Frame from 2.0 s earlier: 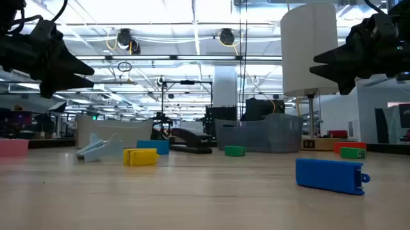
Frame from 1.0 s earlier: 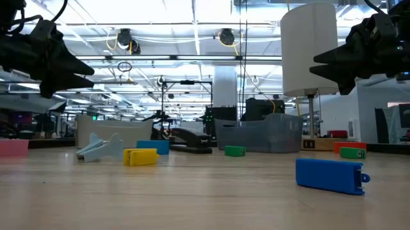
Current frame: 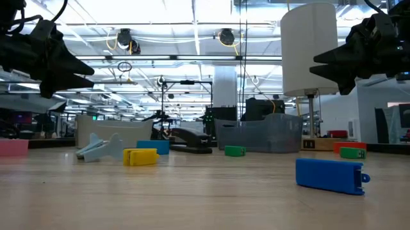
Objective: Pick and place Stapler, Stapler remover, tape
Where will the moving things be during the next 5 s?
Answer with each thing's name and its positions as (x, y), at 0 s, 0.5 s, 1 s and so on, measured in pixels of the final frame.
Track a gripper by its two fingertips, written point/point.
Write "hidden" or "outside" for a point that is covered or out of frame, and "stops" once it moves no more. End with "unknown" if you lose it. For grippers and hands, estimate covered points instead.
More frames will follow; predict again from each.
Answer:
robot's left gripper: (95, 84)/(96, 73) (95, 84)/(96, 73) (95, 84)/(96, 74) (96, 79)/(98, 66) stops
robot's right gripper: (313, 66)/(310, 75) (313, 64)/(310, 73) (312, 57)/(309, 66) (313, 39)/(309, 49) (332, 2)/(323, 20) outside outside outside outside outside outside

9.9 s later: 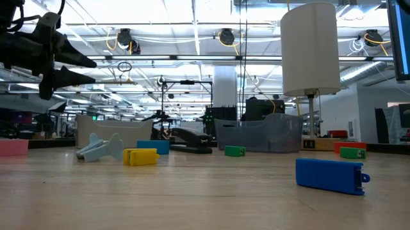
light green and white stapler: hidden (354, 52) (284, 27) (219, 6) (171, 4) (163, 12) (161, 22) (159, 32) (157, 33) (154, 34) (152, 30)
robot's left gripper: (96, 80)/(98, 66) (95, 81)/(99, 65) (95, 81)/(99, 65) (96, 80)/(99, 63) (102, 53)/(100, 34) (115, 45)/(111, 25) (124, 34)/(120, 14) (135, 20)/(130, 7) (132, 24)/(131, 20) (138, 4)/(144, 10) (136, 3)/(144, 14)
robot's right gripper: outside (381, 43)/(393, 64) (280, 16)/(288, 36) outside/(215, 7) outside/(169, 14) (151, 10)/(158, 23) (158, 14)/(165, 25) (150, 31)/(156, 41) (149, 29)/(154, 40) (144, 29)/(148, 40) (142, 22)/(146, 33)

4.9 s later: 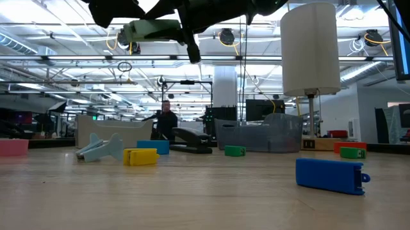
light green and white stapler: (152, 31) (151, 27) (150, 25) (151, 27) (152, 28) (151, 28) (148, 31) (136, 53) (124, 74) (114, 94) (114, 107)
robot's left gripper: (137, 2)/(145, 13) (136, 4)/(145, 15) (141, 13)/(149, 26) (145, 23)/(150, 34) (144, 23)/(149, 32) (143, 23)/(147, 32) (141, 21)/(145, 31) (126, 18)/(131, 26) (113, 57)/(119, 58) (111, 92)/(116, 93) (113, 108)/(117, 108)
robot's right gripper: (143, 23)/(146, 34) (142, 20)/(145, 31) (142, 15)/(145, 26) (143, 15)/(145, 27) (141, 12)/(145, 28) (140, 8)/(145, 31) (140, 8)/(145, 31) (145, 25)/(153, 48) (167, 25)/(174, 47) (209, 27)/(213, 51) (254, 19)/(251, 44)

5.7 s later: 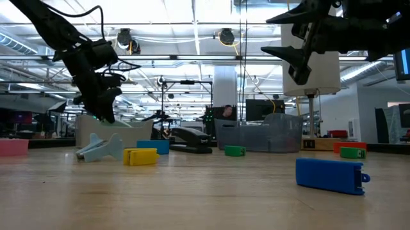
robot's left gripper: (109, 123)/(114, 123) (100, 126)/(109, 127) (103, 116)/(113, 117) (138, 73)/(143, 61) (144, 79)/(149, 67) (141, 85)/(147, 69) (139, 67)/(144, 52) (119, 52)/(119, 37) (111, 52)/(110, 37) (110, 54)/(109, 40) (111, 54)/(110, 41)
robot's right gripper: (264, 24)/(260, 49) (264, 24)/(260, 49) (264, 23)/(260, 49) (264, 23)/(260, 49) (264, 24)/(260, 49) outside/(260, 24) outside outside (175, 34)/(187, 46) (174, 81)/(189, 90) (185, 98)/(199, 105)

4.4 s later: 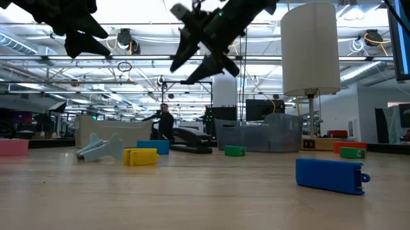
robot's right gripper: (173, 72)/(187, 83) (185, 94)/(199, 102) (177, 91)/(191, 100) (175, 90)/(194, 102) (176, 92)/(196, 105) (177, 113)/(198, 124) (182, 120)/(203, 130) (183, 118)/(204, 127) (186, 121)/(207, 128) (183, 151)/(205, 157) (176, 144)/(198, 151)

